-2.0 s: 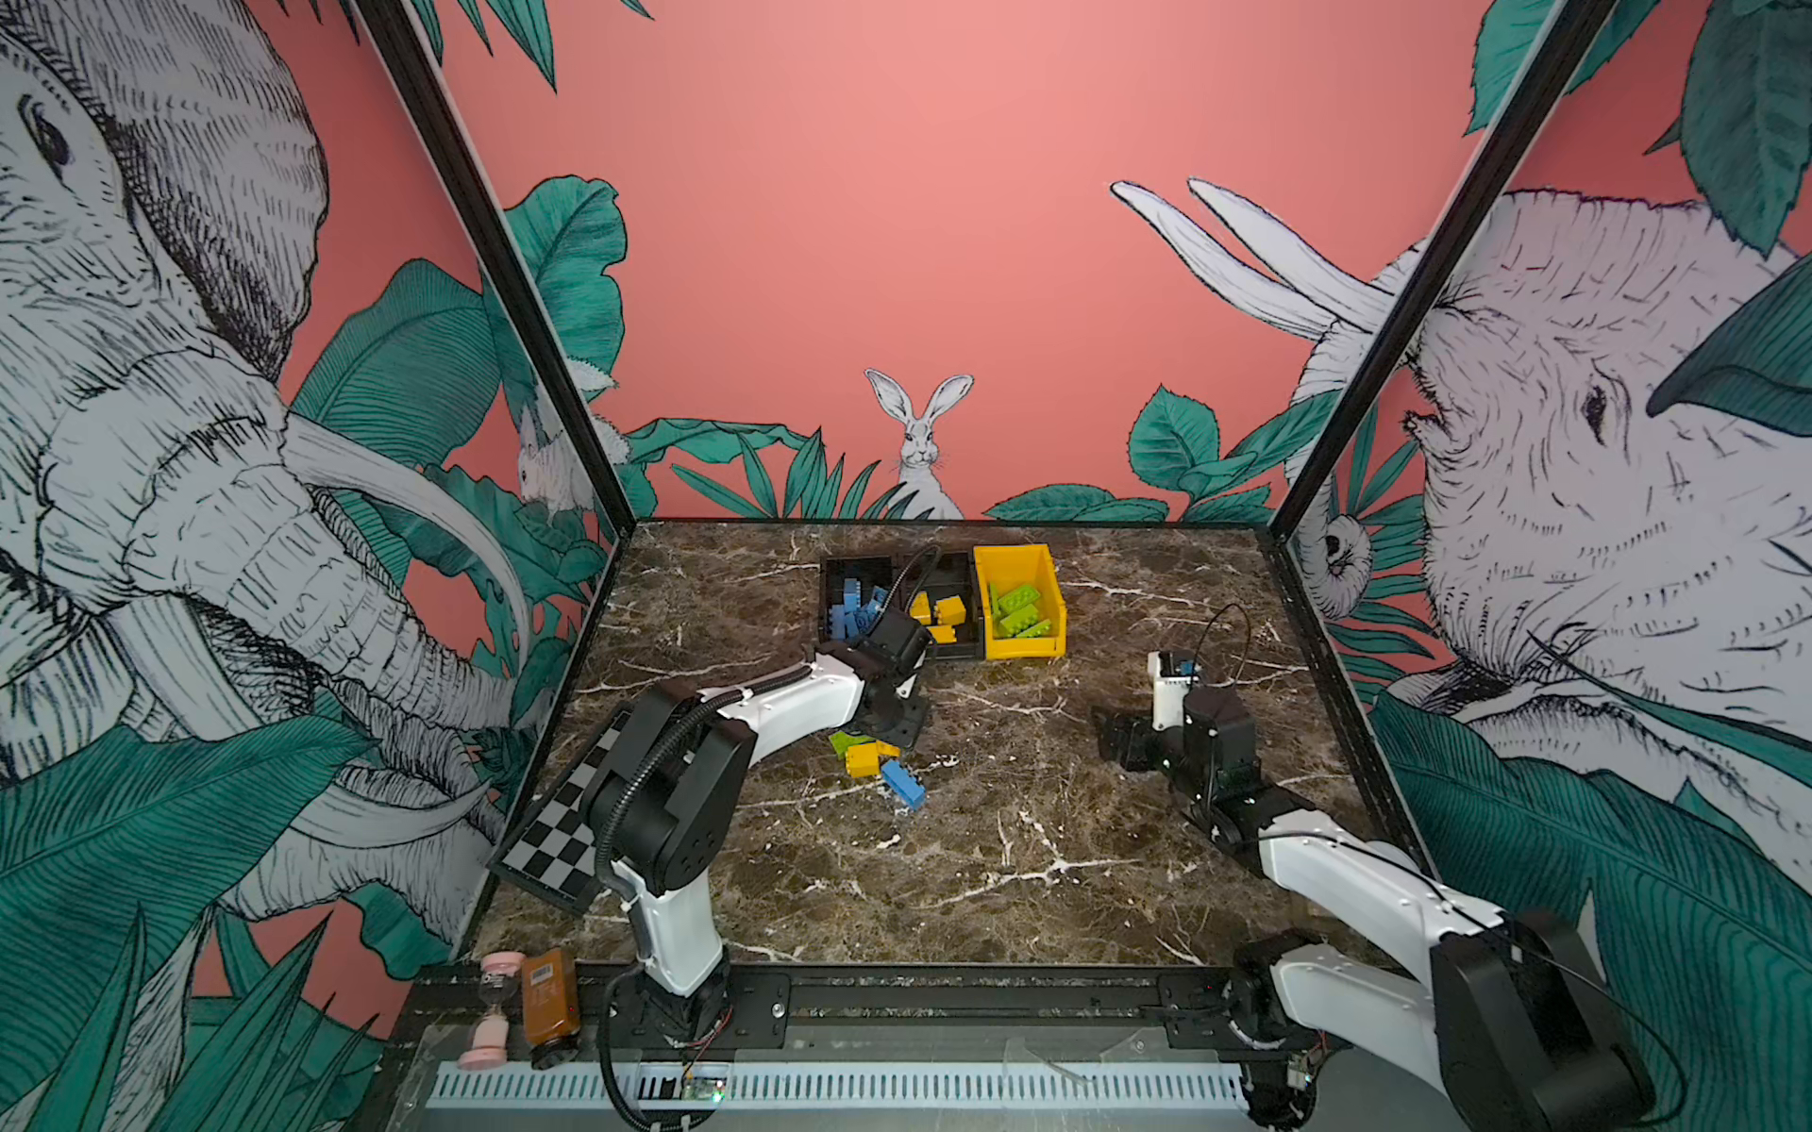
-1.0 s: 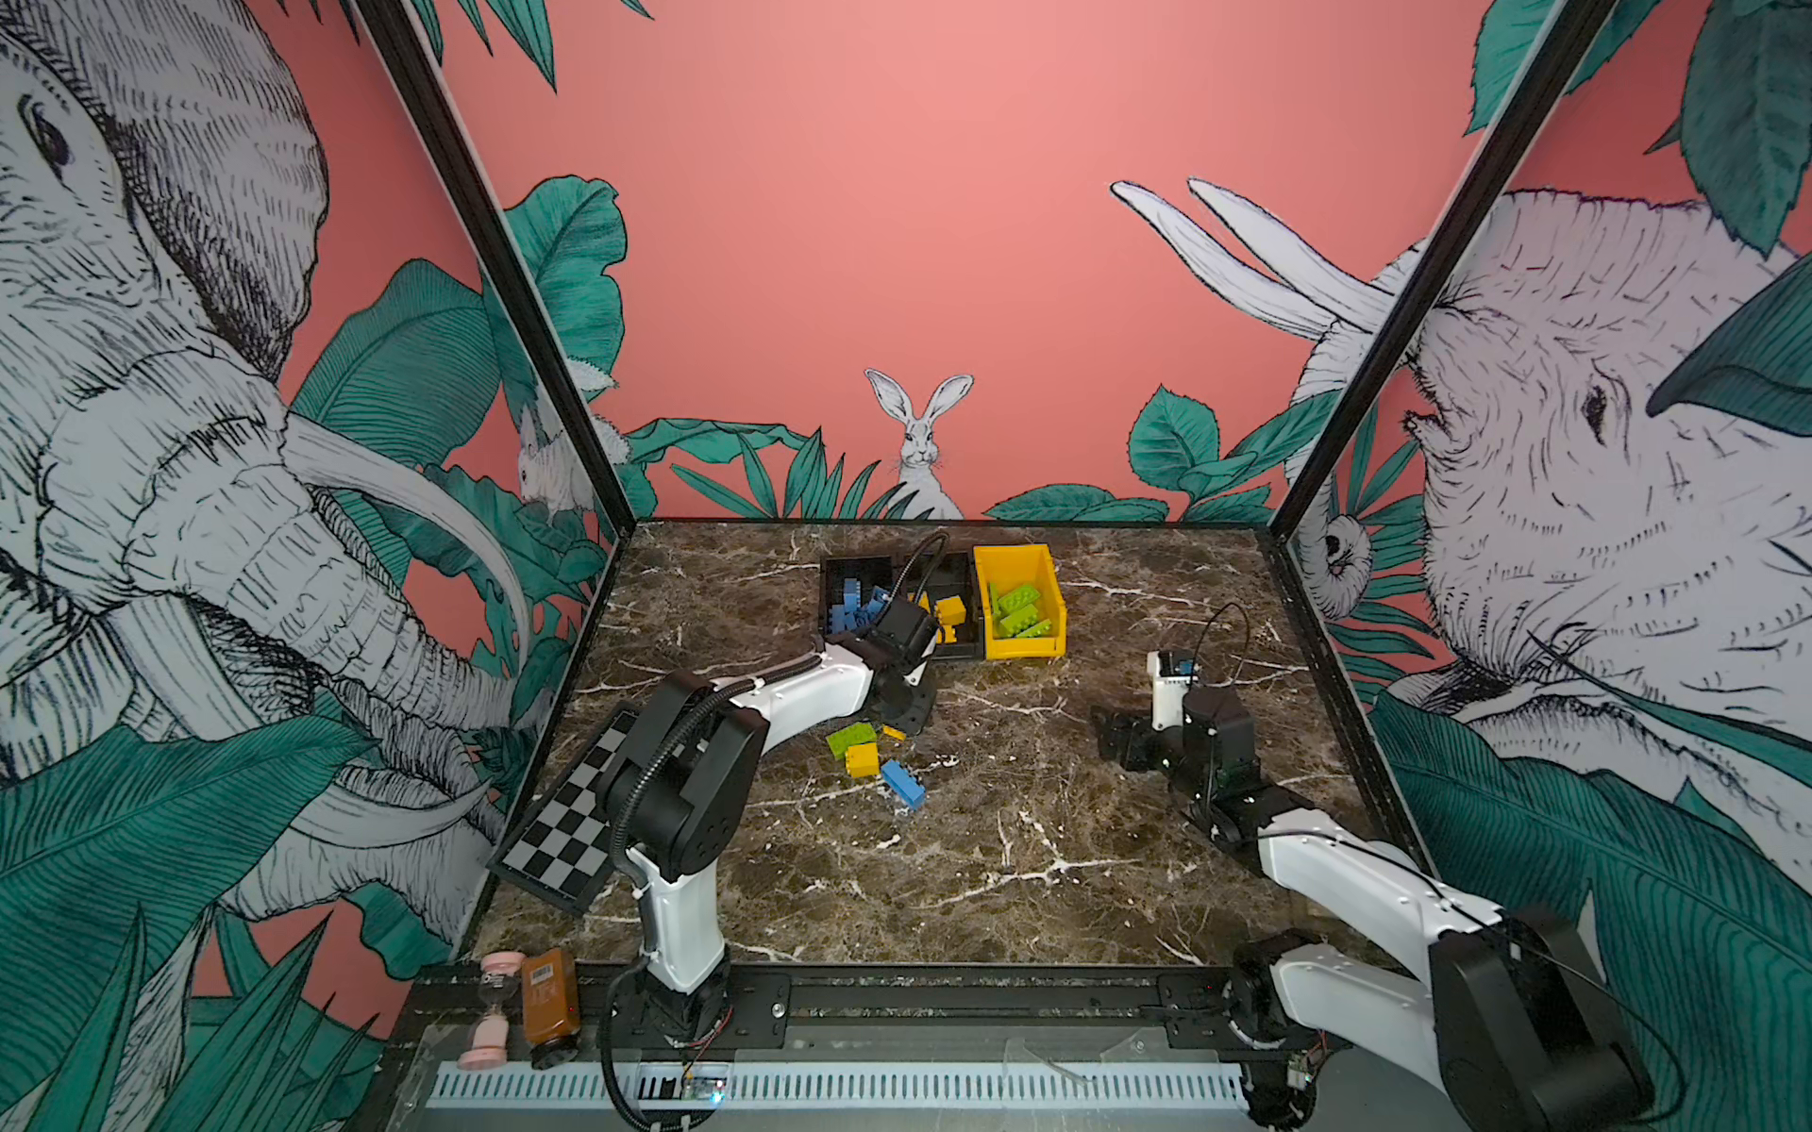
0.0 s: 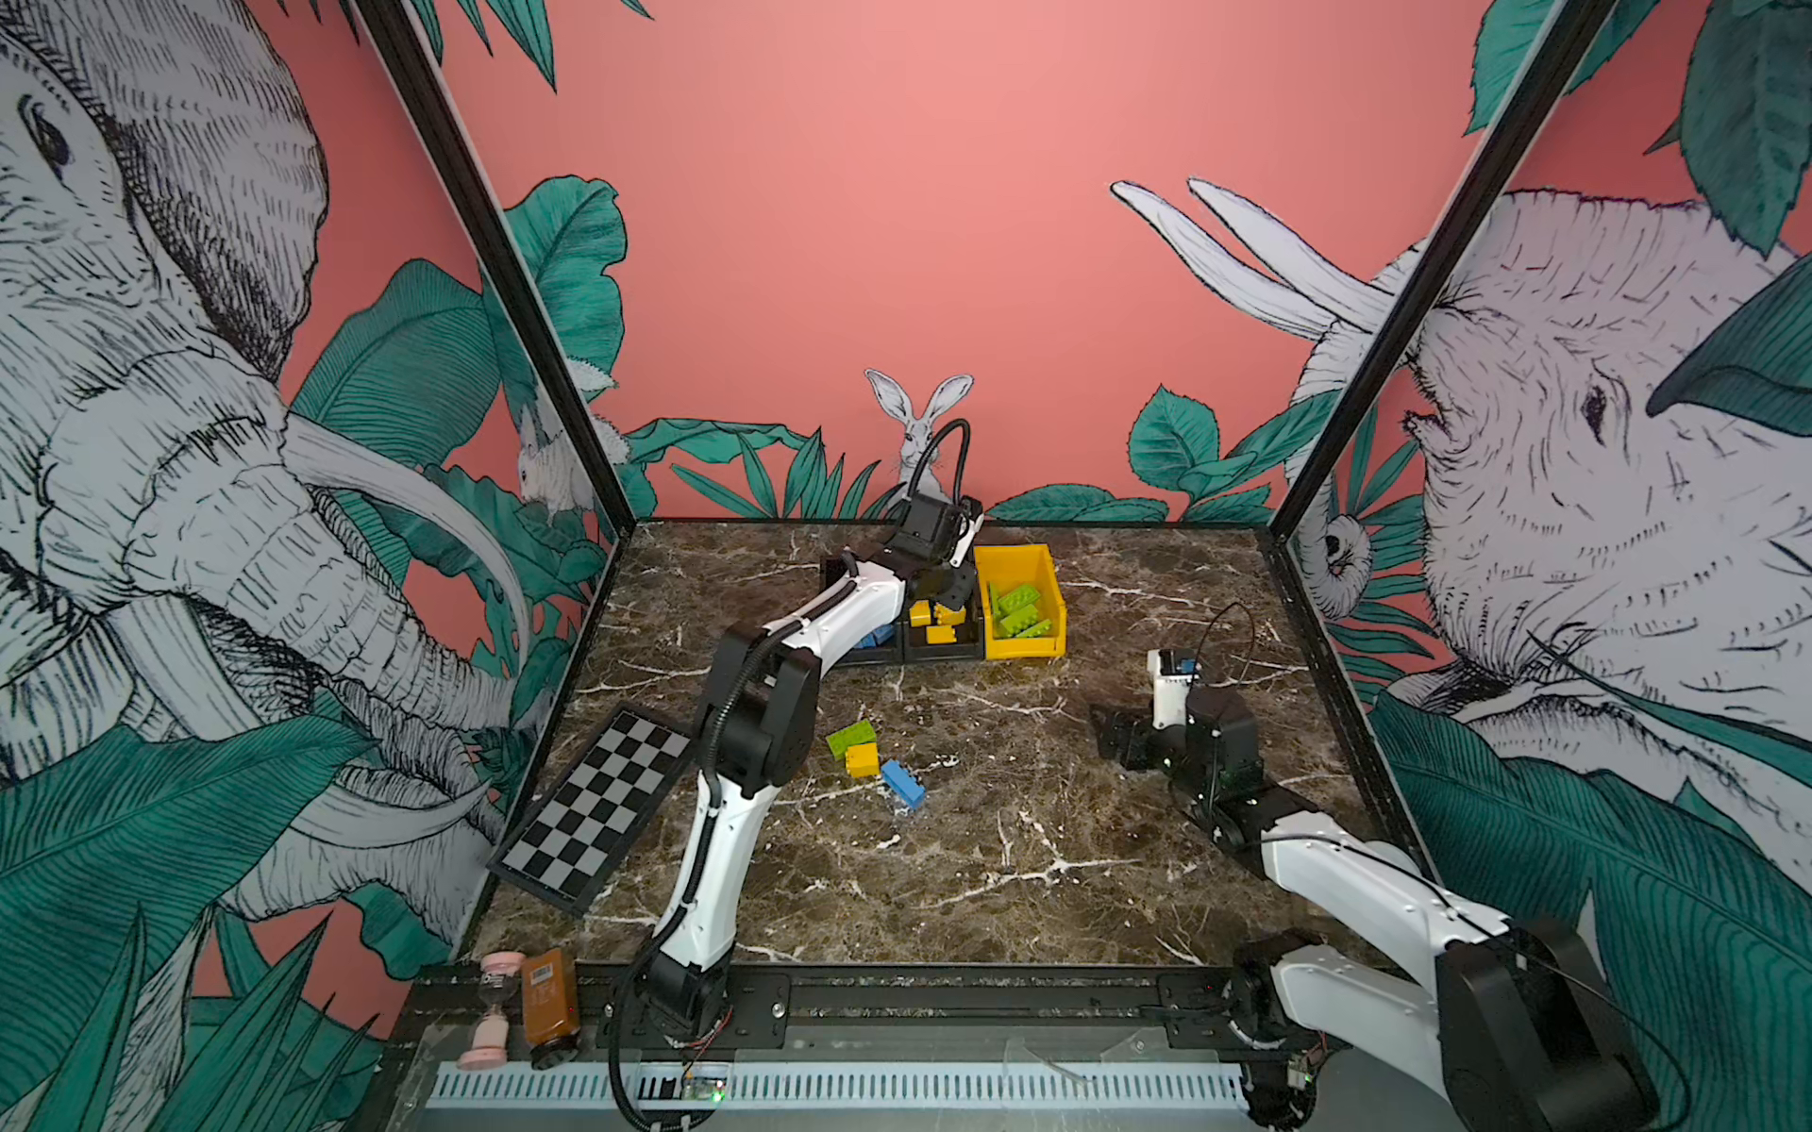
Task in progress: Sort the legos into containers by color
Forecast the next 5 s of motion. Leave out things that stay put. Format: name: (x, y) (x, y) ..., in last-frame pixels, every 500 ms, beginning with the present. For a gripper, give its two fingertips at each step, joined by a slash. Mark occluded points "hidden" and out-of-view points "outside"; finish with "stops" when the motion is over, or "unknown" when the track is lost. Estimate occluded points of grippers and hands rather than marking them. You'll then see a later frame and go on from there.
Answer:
robot's left gripper: (951, 571)/(967, 580) (943, 563)/(974, 580) (891, 615)/(929, 631) (883, 769)/(929, 776) (900, 762)/(944, 766) (878, 761)/(926, 762) (894, 784)/(938, 788) (912, 768)/(940, 774) (912, 765)/(926, 769) (884, 640)/(899, 645) (872, 565)/(885, 569)

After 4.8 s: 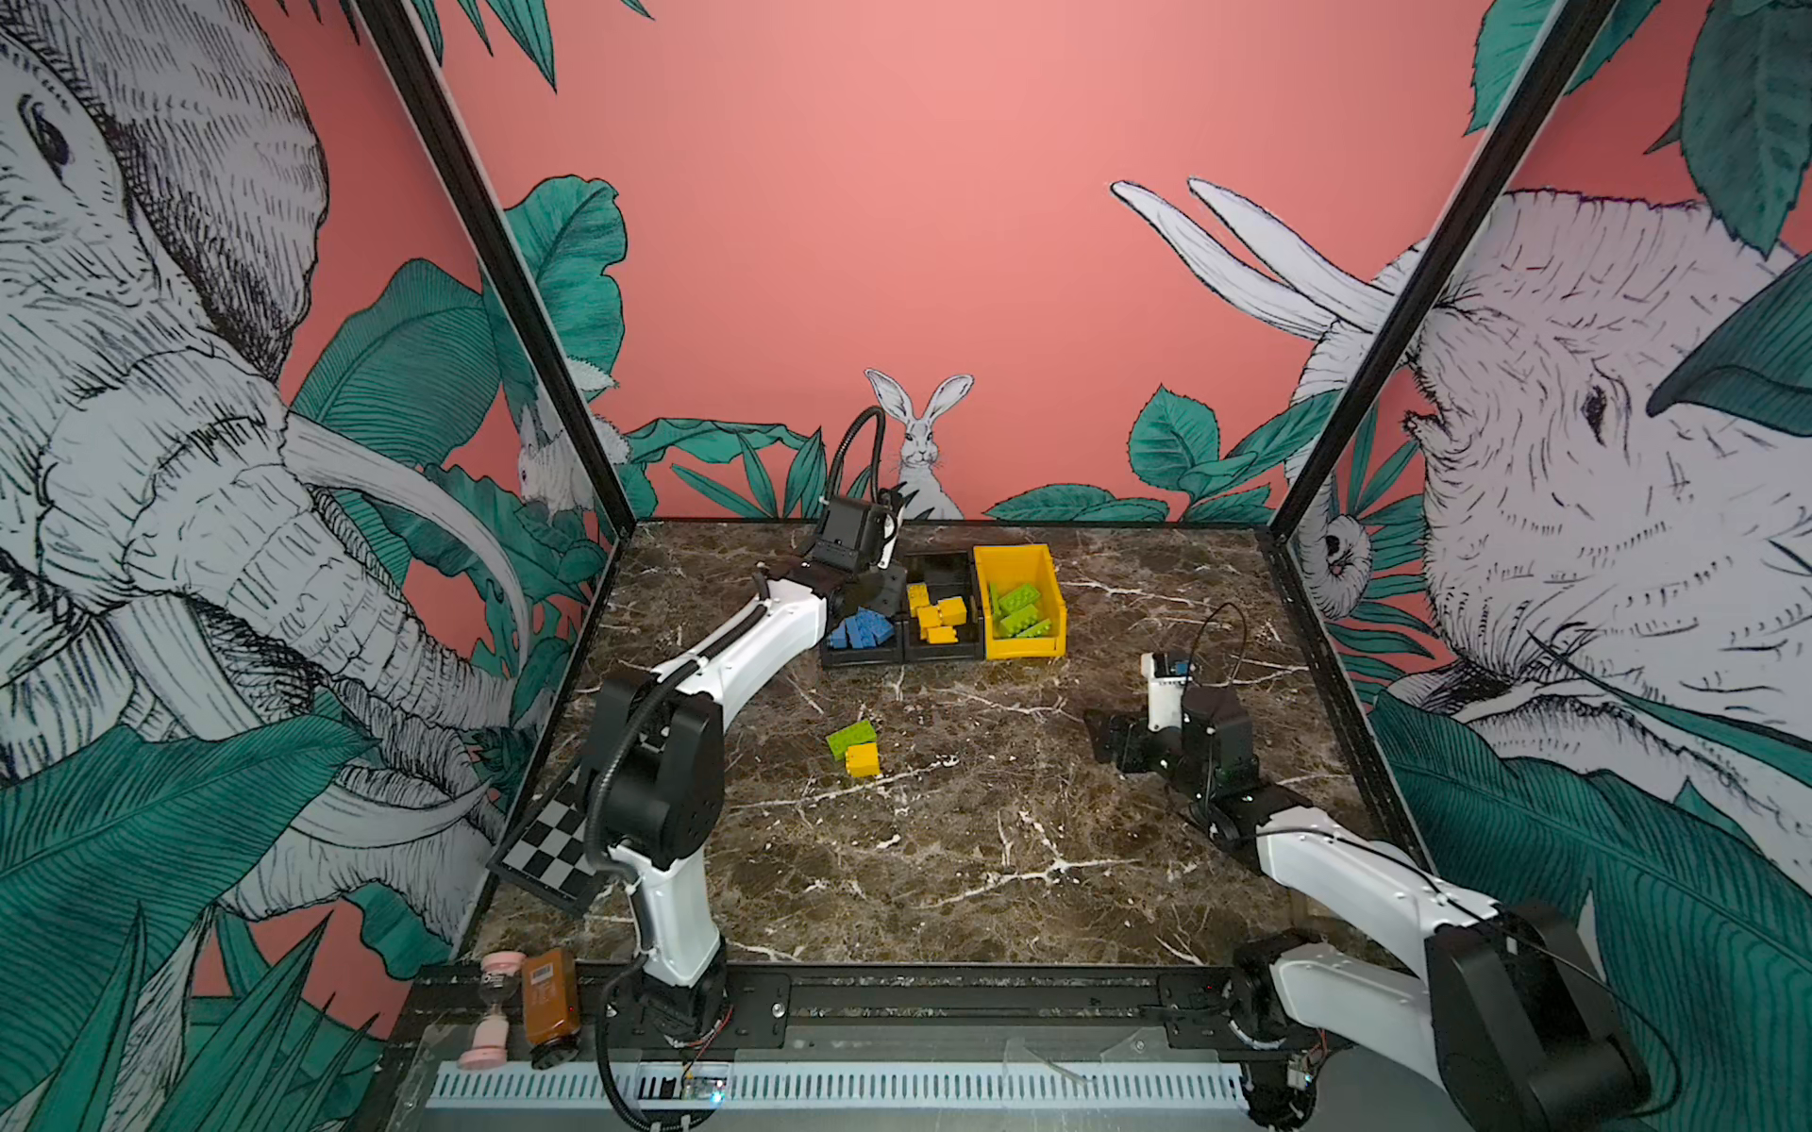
robot's left gripper: (873, 572)/(886, 577) (869, 570)/(881, 574) (848, 571)/(882, 580) (829, 690)/(877, 695) (837, 747)/(887, 749) (841, 755)/(892, 757) (851, 764)/(891, 767) (855, 756)/(883, 759) (878, 684)/(906, 690) (948, 576)/(973, 587) (932, 574)/(957, 584)

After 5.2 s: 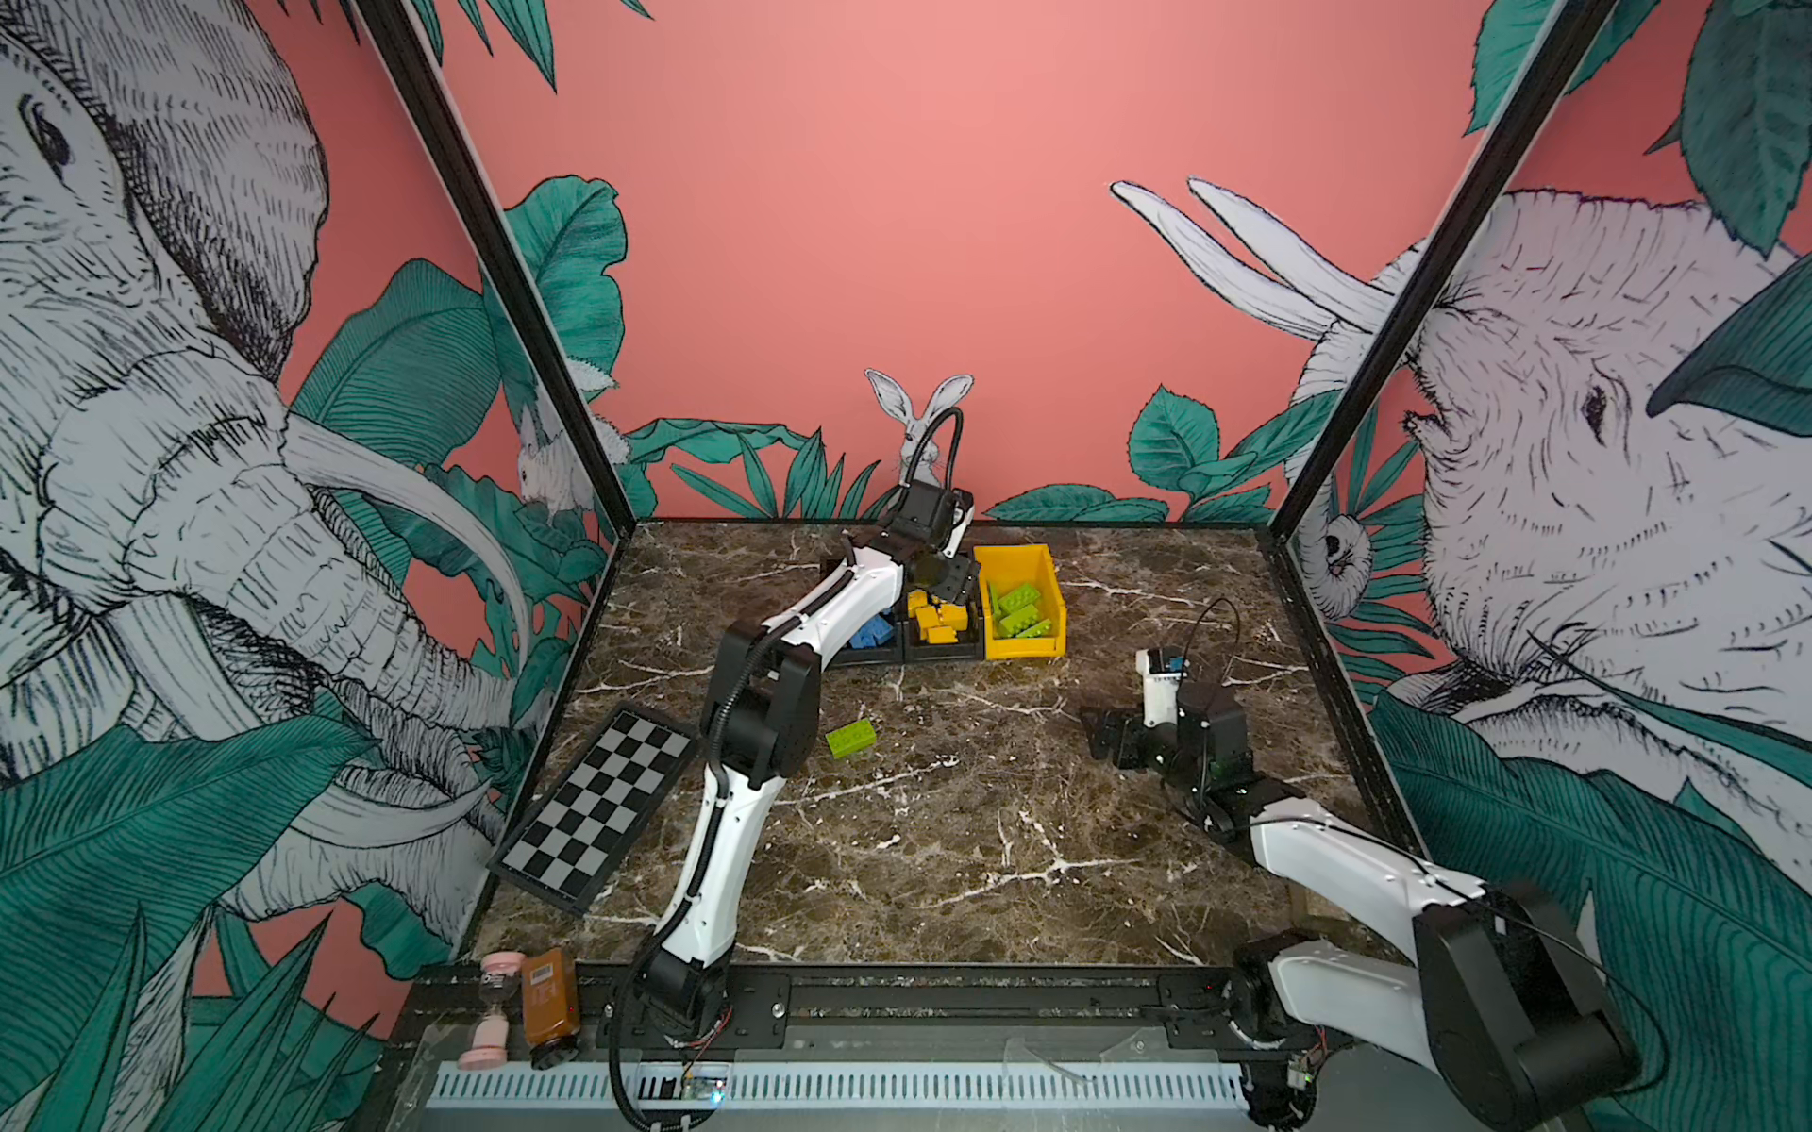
green lego brick: (849, 739) (849, 739) (849, 739) (849, 739) (849, 739) (852, 737) (862, 726) hidden (1016, 603) stops
robot's left gripper: (927, 563)/(968, 580) (871, 573)/(925, 603) (821, 694)/(876, 729) (828, 712)/(878, 745) (831, 725)/(881, 756) (844, 732)/(877, 750) (855, 732)/(872, 741) (934, 619)/(951, 628) (1009, 571)/(1024, 579) (1003, 561)/(1036, 580) (886, 531)/(948, 557)

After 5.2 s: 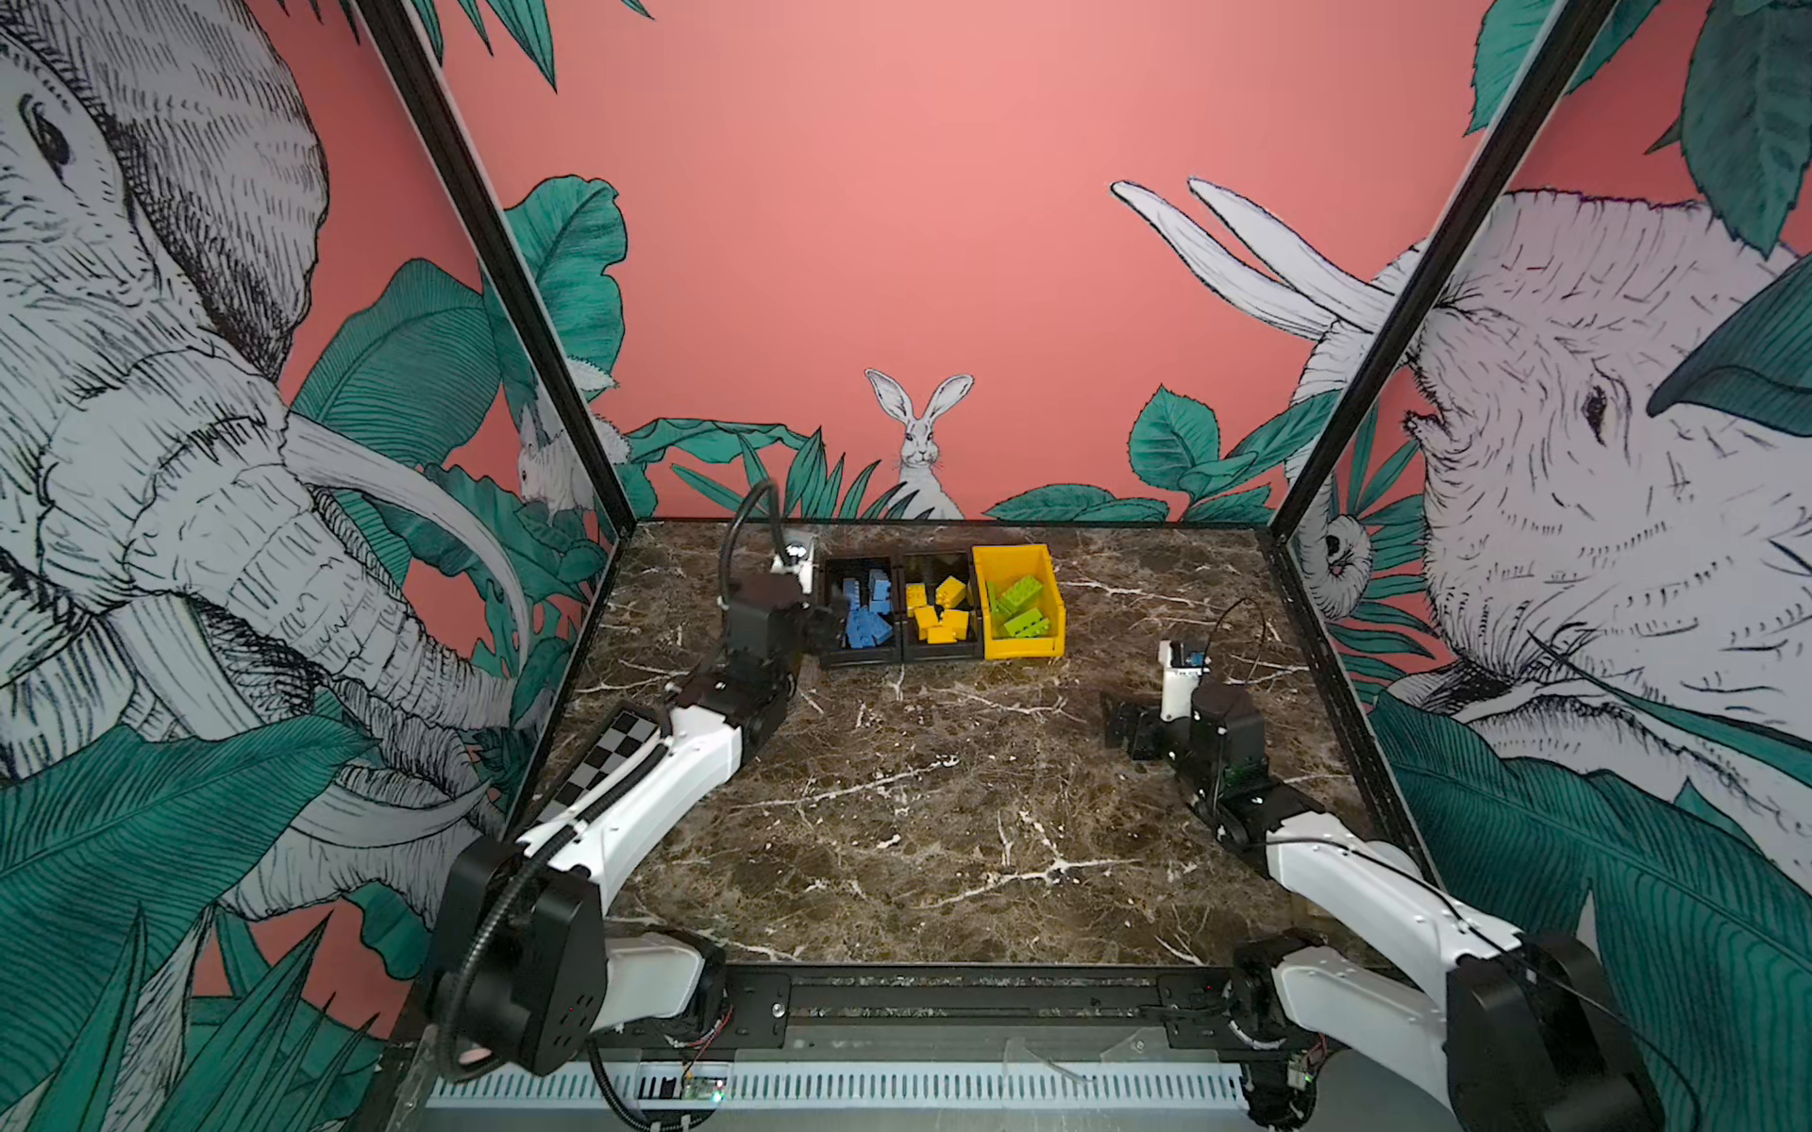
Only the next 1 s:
robot's left gripper: (761, 577)/(833, 591) (669, 678)/(739, 675) (695, 677)/(762, 678)
robot's right gripper: (1103, 694)/(1162, 693) (1202, 687)/(1274, 702) (1165, 685)/(1232, 688)

